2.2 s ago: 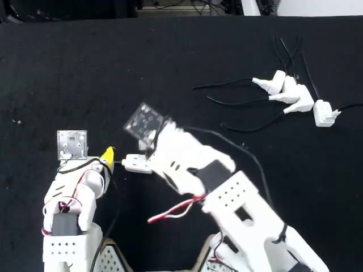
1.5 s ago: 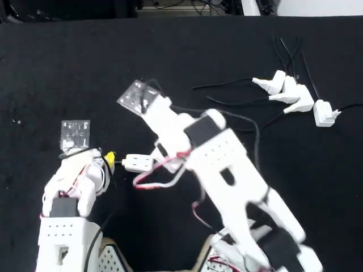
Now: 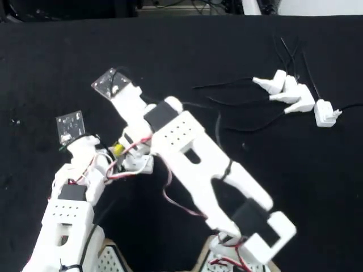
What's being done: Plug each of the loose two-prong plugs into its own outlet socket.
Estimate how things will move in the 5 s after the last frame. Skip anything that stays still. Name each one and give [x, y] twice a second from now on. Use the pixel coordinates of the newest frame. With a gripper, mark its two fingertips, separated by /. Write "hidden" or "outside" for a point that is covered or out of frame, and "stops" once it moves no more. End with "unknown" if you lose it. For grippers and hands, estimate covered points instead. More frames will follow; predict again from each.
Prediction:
left gripper: [96, 146]/[120, 145] [102, 147]/[125, 148] [78, 151]/[102, 143] [71, 153]/[94, 144] stops
right gripper: [133, 154]/[139, 148] [134, 154]/[140, 148] [139, 155]/[145, 149] [141, 159]/[148, 153] [142, 158]/[149, 152] [144, 157]/[151, 151] [142, 159]/[149, 153] [141, 160]/[147, 154] [141, 162]/[147, 156] [151, 160]/[159, 156] [147, 161]/[155, 156]

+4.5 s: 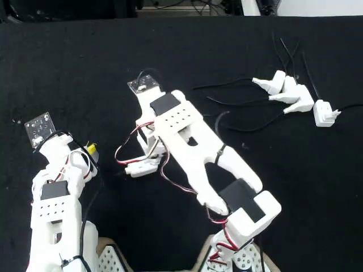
left gripper: [70, 153]/[94, 144] [70, 153]/[94, 144] [70, 153]/[94, 144] [67, 154]/[90, 144] [54, 157]/[75, 143] [45, 160]/[65, 144] stops
right gripper: [151, 160]/[159, 156] [147, 161]/[155, 156] [143, 161]/[150, 156] [140, 157]/[147, 152] [138, 154]/[145, 148] [138, 157]/[145, 151] [138, 161]/[145, 155] [135, 163]/[141, 157] [134, 165]/[141, 159] [139, 171]/[145, 165] [151, 175]/[159, 168]

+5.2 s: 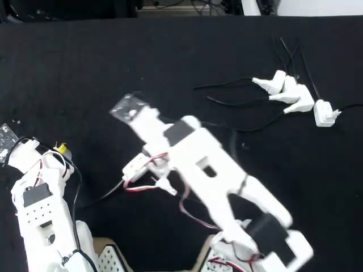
white two-prong plug with black cord: [166, 186] [166, 186] [166, 186] [166, 185] [166, 185] [168, 167] [161, 142] [141, 131] hidden hidden [121, 155]
left gripper: [44, 160]/[64, 144] [44, 160]/[64, 144] [44, 160]/[64, 144] [44, 160]/[64, 144] [44, 160]/[64, 144] [44, 160]/[64, 144] [52, 154]/[72, 139] [66, 144]/[89, 132] [75, 142]/[98, 134] [83, 140]/[107, 135] [85, 139]/[109, 135]
right gripper: [157, 175]/[167, 167] [160, 188]/[171, 179] [161, 191]/[171, 182] [162, 190]/[170, 182] [163, 190]/[170, 183] [167, 173]/[173, 166] [160, 148]/[167, 141] [137, 138]/[143, 131] [128, 143]/[134, 136] [119, 148]/[124, 140] [120, 158]/[125, 151]

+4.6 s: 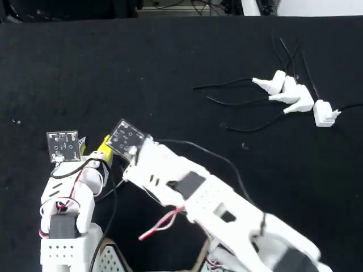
white two-prong plug with black cord: hidden [121, 155] [122, 158] [129, 153] [136, 151] hidden hidden hidden hidden hidden hidden
left gripper: [85, 139]/[109, 135] [85, 139]/[109, 135] [86, 143]/[111, 139] [86, 149]/[110, 145] [83, 156]/[107, 152] [89, 166]/[111, 166] [99, 176]/[121, 181] [98, 180]/[119, 185] [95, 183]/[114, 188] [96, 186]/[111, 189] [101, 187]/[108, 189]
right gripper: [117, 148]/[123, 141] [121, 160]/[126, 153] [122, 163]/[127, 155] [129, 159]/[134, 151] [135, 161]/[139, 153] [133, 165]/[134, 156] [134, 156]/[134, 147] [136, 159]/[135, 150] [137, 164]/[136, 156] [138, 168]/[137, 159] [138, 168]/[137, 159]

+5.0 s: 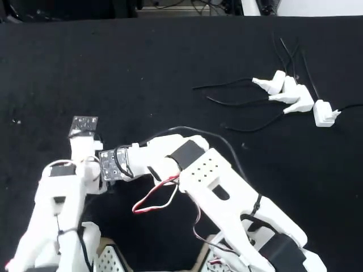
white outlet socket with black cord: [136, 169] [137, 169] [139, 170] [140, 170] [139, 177] stops
left gripper: [101, 187]/[108, 189] [107, 181]/[113, 182] [112, 175]/[118, 176] [118, 169]/[123, 170] [106, 165]/[112, 165] [92, 163]/[98, 163] [85, 164]/[91, 162] stops
right gripper: [138, 168]/[137, 159] [142, 165]/[142, 157] [147, 163]/[147, 154] [151, 160]/[151, 152] [152, 162]/[153, 153] [141, 172]/[141, 163] [142, 171]/[142, 162] [139, 177]/[138, 169] stops

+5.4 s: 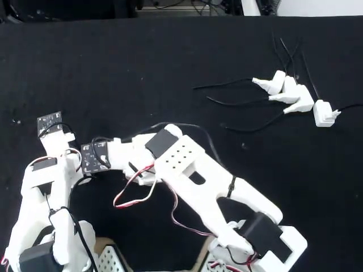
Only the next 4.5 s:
right gripper: [141, 177]/[140, 168] [140, 174]/[139, 166] [140, 173]/[140, 164] [142, 175]/[142, 166] [146, 177]/[146, 169] [163, 182]/[163, 173] [164, 186]/[163, 177] [168, 189]/[168, 179] [169, 184]/[170, 175] [164, 165]/[166, 156]

